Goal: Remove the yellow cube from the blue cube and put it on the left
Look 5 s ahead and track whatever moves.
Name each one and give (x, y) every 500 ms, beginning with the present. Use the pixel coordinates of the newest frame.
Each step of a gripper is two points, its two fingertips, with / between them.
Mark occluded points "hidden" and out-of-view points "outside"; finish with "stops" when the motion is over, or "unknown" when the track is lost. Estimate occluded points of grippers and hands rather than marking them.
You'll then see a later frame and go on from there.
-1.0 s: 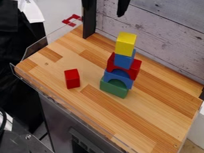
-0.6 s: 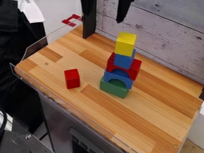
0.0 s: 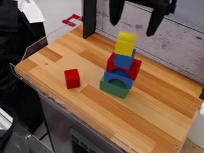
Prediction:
yellow cube: (126, 44) (126, 44) (126, 44) (126, 44) (126, 44) (125, 42) (111, 31) (83, 17) (79, 36) (84, 45) (90, 49)
black robot gripper: (114, 25)/(149, 35) (113, 36)/(147, 46) (106, 32)/(140, 41) (107, 34)/(140, 42) (106, 42)/(139, 50) (106, 47)/(135, 53) (98, 37)/(121, 41) (71, 24)/(94, 25) (69, 43)/(90, 43) (75, 52)/(94, 52) (81, 56)/(98, 56)

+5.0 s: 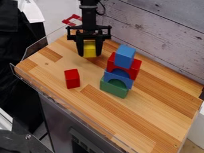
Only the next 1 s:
yellow cube: (90, 49) (91, 54) (91, 55)
black robot gripper: (81, 56)/(98, 56) (82, 62)/(101, 61) (71, 35)/(98, 35)

